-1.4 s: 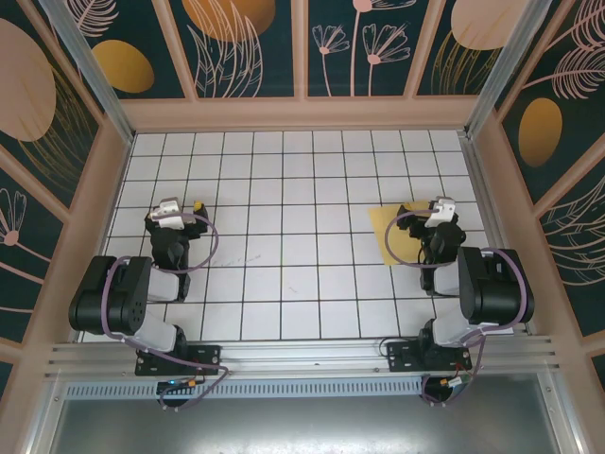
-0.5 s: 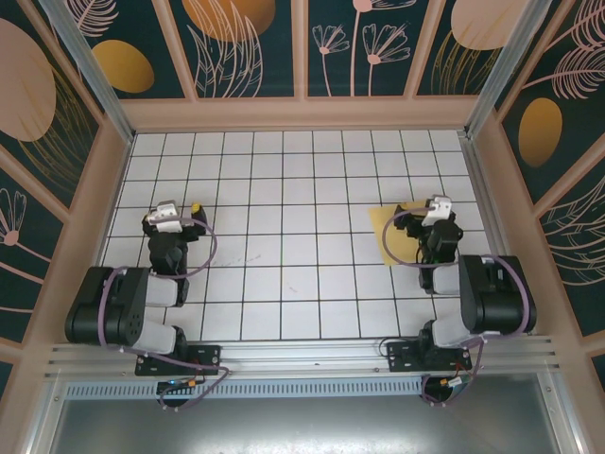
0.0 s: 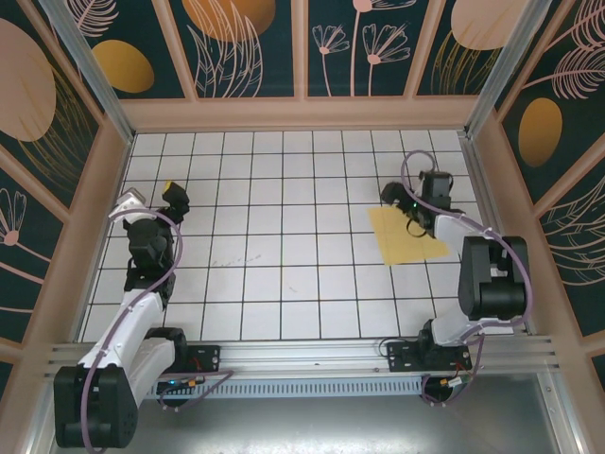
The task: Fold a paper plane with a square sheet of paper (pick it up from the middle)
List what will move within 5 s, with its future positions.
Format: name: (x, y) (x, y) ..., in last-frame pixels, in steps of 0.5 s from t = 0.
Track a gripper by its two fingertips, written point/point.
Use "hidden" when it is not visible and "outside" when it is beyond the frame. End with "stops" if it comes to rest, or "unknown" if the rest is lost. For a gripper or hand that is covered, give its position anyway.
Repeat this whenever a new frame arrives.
yellow square paper sheet: (408, 232) (392, 232) (375, 233) (358, 234) (351, 236) (343, 239) (336, 241) (335, 241) (335, 241) (335, 240) (325, 235)
robot's left gripper: (141, 202)/(169, 184) (189, 212)/(211, 199) (214, 217)/(236, 208) (225, 219)/(247, 212) (238, 224)/(260, 216) (229, 216)/(252, 207) (236, 216)/(258, 207) stops
robot's right gripper: (387, 191)/(411, 205) (368, 208)/(390, 223) (331, 205)/(351, 222) (356, 214)/(376, 227) (339, 219)/(357, 239) (330, 207)/(354, 216) (322, 227)/(350, 229) (318, 232)/(349, 232) (319, 236)/(349, 235) (320, 235)/(346, 234) (316, 228)/(328, 229)

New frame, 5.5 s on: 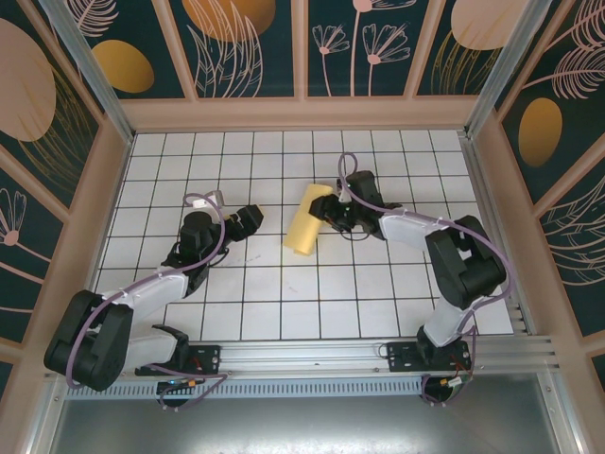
yellow square paper sheet: (308, 219) (317, 231) stops
robot's left gripper: (237, 216)/(259, 208) (238, 216)/(260, 208) (239, 216)/(261, 208) (240, 216)/(262, 208) (243, 214)/(265, 207) (246, 215)/(267, 208) (247, 216)/(268, 209) (248, 215)/(268, 208) (252, 215)/(270, 208) (260, 213)/(271, 208) (294, 215)/(295, 214)
robot's right gripper: (310, 211)/(319, 217) (317, 222)/(328, 227) (312, 227)/(324, 230) (315, 222)/(334, 226) (322, 224)/(338, 225) (323, 227)/(343, 226) stops

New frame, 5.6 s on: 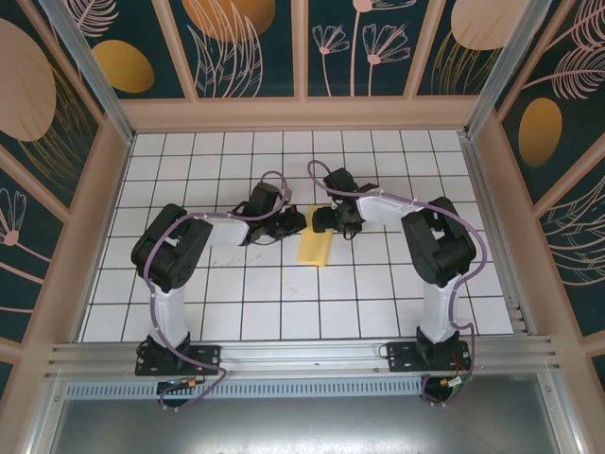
robot's left gripper: (306, 225)/(307, 224) (306, 230)/(307, 230) (306, 231)/(307, 230) (306, 231)/(307, 230) (291, 205)/(293, 204) (284, 209)/(287, 208) (284, 210)/(287, 209) (286, 212)/(289, 211) (280, 213)/(282, 212) (279, 213)/(281, 212) (284, 213)/(286, 212)
robot's right gripper: (321, 227)/(345, 226) (320, 227)/(345, 226) (322, 219)/(344, 225) (325, 233)/(338, 237) (326, 235)/(341, 238) stops

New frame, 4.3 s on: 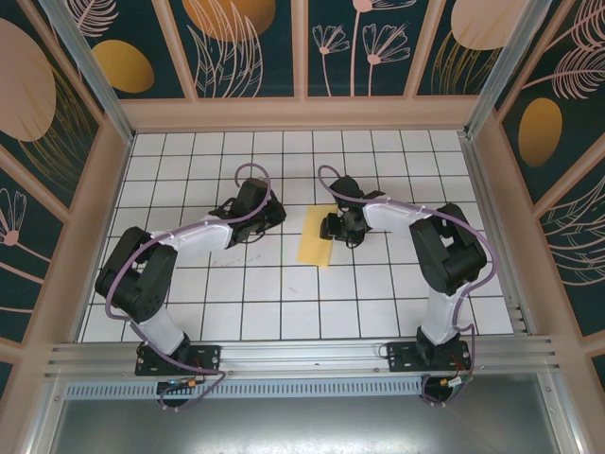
robot's left gripper: (279, 213)/(281, 212) (280, 213)/(282, 212) (301, 216)/(301, 216) (282, 210)/(283, 210) (281, 208)/(282, 207) (287, 211)/(287, 211) (301, 216)/(302, 216) (310, 224)/(310, 224) (307, 229)/(307, 229) stops
robot's right gripper: (327, 236)/(343, 238) (327, 236)/(343, 238) (327, 236)/(343, 238) (328, 236)/(344, 238) (327, 235)/(344, 238) (327, 236)/(344, 238) (327, 236)/(345, 238) (327, 236)/(345, 238) (326, 235)/(344, 238) (335, 212)/(339, 214) (323, 233)/(323, 233)

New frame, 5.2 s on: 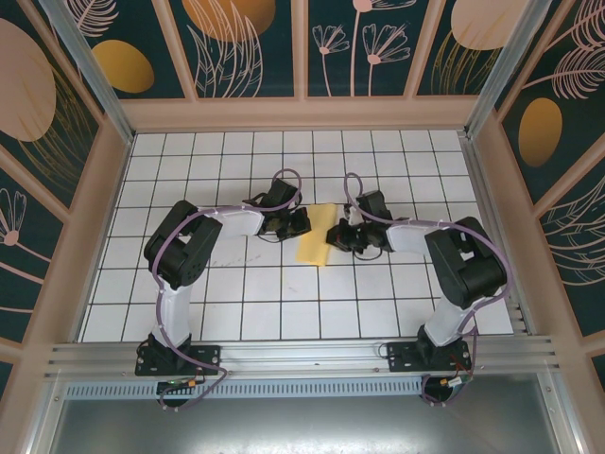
robot's right gripper: (325, 241)/(326, 241) (328, 246)/(328, 246) (326, 259)/(326, 259) (324, 258)/(324, 258) (322, 264)/(323, 264) (324, 248)/(324, 248) (330, 234)/(330, 235) (329, 238)/(330, 239) (330, 235)/(330, 236) (331, 233)/(331, 233) (329, 216)/(330, 216)

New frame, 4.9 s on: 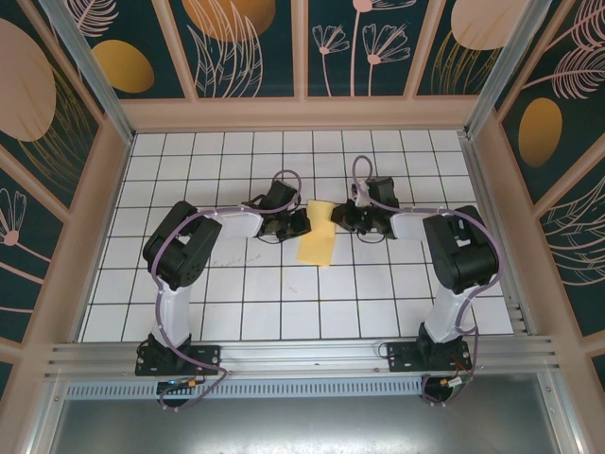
robot's right gripper: (330, 218)/(330, 218) (331, 225)/(331, 226) (331, 213)/(332, 214) (332, 214)/(333, 215) (334, 213)/(335, 213) (332, 200)/(333, 200) (335, 208)/(335, 209) (336, 202)/(337, 203) (334, 208)/(334, 208) (335, 211)/(336, 212) (323, 246)/(323, 247)

